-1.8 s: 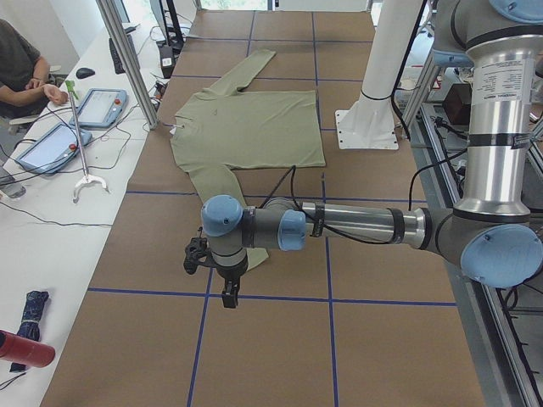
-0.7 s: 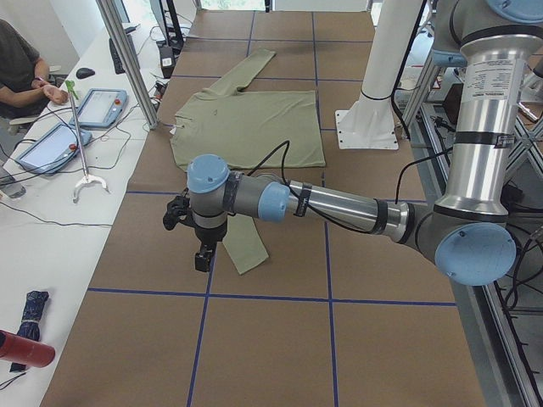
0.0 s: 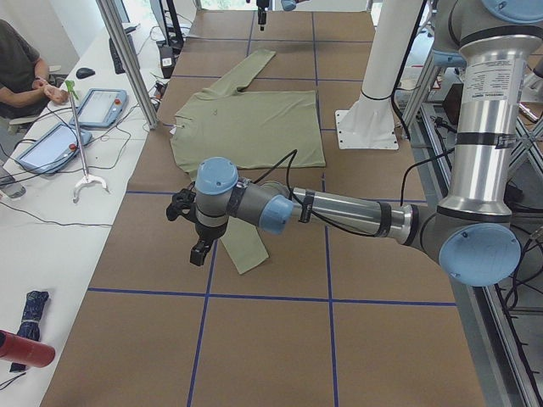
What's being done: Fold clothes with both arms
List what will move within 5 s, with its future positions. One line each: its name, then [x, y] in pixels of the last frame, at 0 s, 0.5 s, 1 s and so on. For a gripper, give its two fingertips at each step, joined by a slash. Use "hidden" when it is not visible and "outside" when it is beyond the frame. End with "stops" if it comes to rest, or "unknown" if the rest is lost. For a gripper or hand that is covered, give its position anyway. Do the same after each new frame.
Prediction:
robot's right gripper: [263, 32]/[261, 26] [263, 45]/[261, 39] [266, 53]/[264, 46] [268, 55]/[266, 48] [269, 56]/[266, 49] [267, 56]/[266, 52] [267, 55]/[266, 54] [265, 53]/[265, 53] [253, 52]/[253, 52] [236, 59]/[236, 59] [219, 80]/[219, 79]

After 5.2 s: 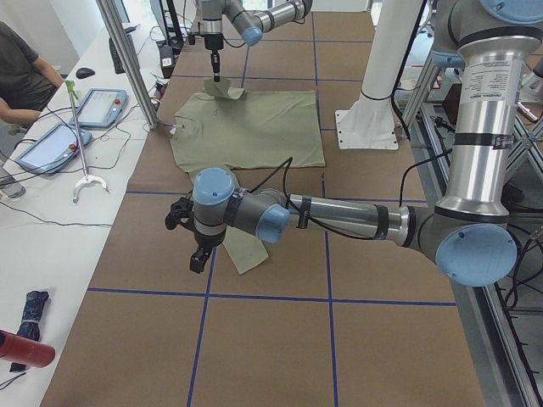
robot's left gripper: [200, 270]/[215, 245] [200, 273]/[215, 247] [200, 273]/[215, 247] [199, 276]/[214, 251] [197, 277]/[211, 252] [222, 276]/[228, 250] [245, 269]/[243, 245] [250, 269]/[247, 245] [252, 275]/[250, 252] stops
robot's right gripper: [218, 92]/[218, 92] [229, 116]/[229, 116] [234, 125]/[234, 124] [241, 135]/[239, 131] [240, 131]/[237, 123] [233, 103]/[234, 93] [240, 72]/[239, 61] [245, 54]/[243, 45] [248, 51]/[245, 43] stops

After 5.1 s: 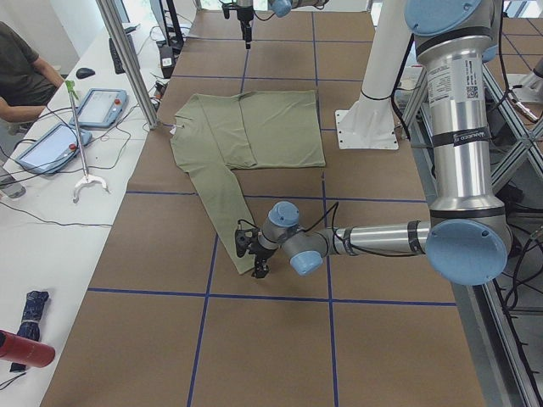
olive green long-sleeved shirt: [240, 143] [240, 143] [240, 143] [240, 143] [240, 142] [241, 139] [243, 136] [245, 132] stops
robot's left gripper: [254, 275]/[251, 254] [253, 272]/[251, 258] [252, 267]/[251, 262] [251, 261]/[251, 260] [240, 230]/[240, 229] [219, 179]/[219, 178] [218, 121]/[218, 121] [240, 83]/[240, 82] [251, 79]/[250, 78] [257, 86]/[254, 82] [262, 93]/[256, 79]
robot's right gripper: [249, 51]/[246, 42] [248, 50]/[245, 42] [248, 49]/[245, 41] [248, 48]/[245, 40] [254, 44]/[252, 36] [260, 39]/[259, 30] [263, 36]/[262, 28] stops

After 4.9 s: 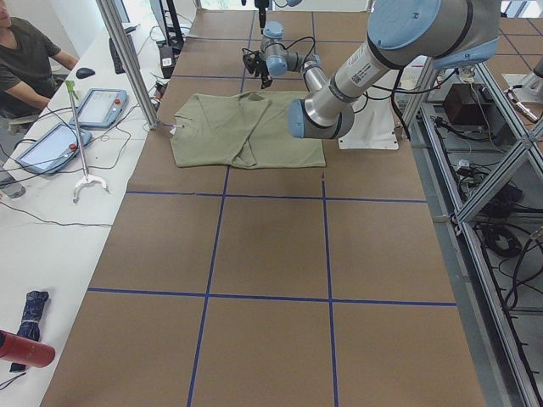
robot's left gripper: [263, 92]/[257, 79] [261, 102]/[256, 87] [272, 123]/[270, 107] [283, 133]/[283, 116] stops
robot's right gripper: [264, 36]/[263, 27] [264, 45]/[264, 38] [281, 66]/[281, 59] [302, 86]/[301, 78] [311, 92]/[310, 84] [312, 95]/[311, 86] [313, 95]/[312, 87] [313, 95]/[312, 89] [313, 96]/[312, 89] stops

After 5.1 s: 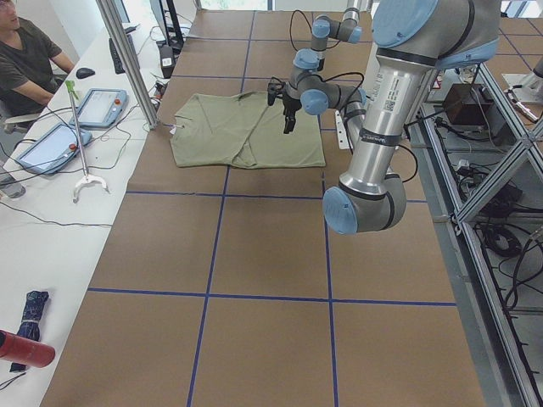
robot's left gripper: [285, 133]/[285, 116] [291, 137]/[290, 121] [313, 149]/[310, 133] [320, 162]/[316, 148] [323, 168]/[319, 155] [323, 168]/[319, 156] [323, 169]/[319, 158] [322, 168]/[320, 159] [321, 164]/[321, 162] [323, 156]/[322, 156] [327, 149]/[326, 148]
robot's right gripper: [312, 93]/[312, 93] [311, 92]/[311, 92] [308, 85]/[308, 85] [307, 84]/[307, 84] [307, 84]/[307, 84] [307, 84]/[307, 84] [307, 83]/[307, 83] [307, 83]/[307, 83] [307, 83]/[307, 83] [306, 81]/[306, 81] [312, 73]/[312, 73]

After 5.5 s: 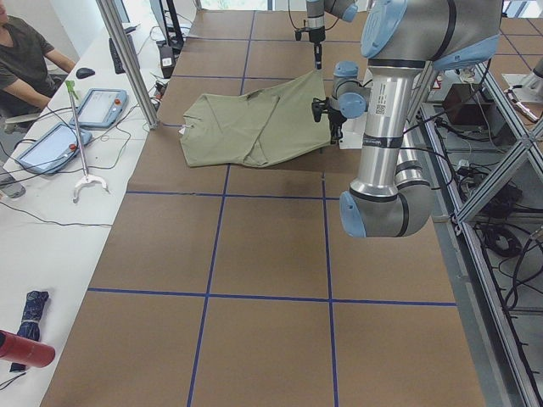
olive green long-sleeved shirt: [258, 125] [257, 126] [257, 127] [251, 128] [248, 128] [245, 128] [243, 129] [240, 129] stops
robot's left gripper: [342, 139]/[342, 138] [345, 136]/[345, 135] [316, 133]/[316, 133] [292, 127]/[292, 127] [269, 131]/[269, 131] [241, 141]/[241, 141] [227, 154]/[227, 154] [218, 154]/[218, 153] [213, 157]/[213, 157] stops
robot's right gripper: [329, 67]/[329, 67] [328, 67]/[328, 66] [307, 67]/[307, 67] [277, 64]/[277, 64] [250, 67]/[250, 67] [240, 72]/[240, 72] [233, 71]/[233, 71] [224, 74]/[224, 74] [221, 76]/[221, 76] [219, 78]/[219, 77] [217, 78]/[217, 78]

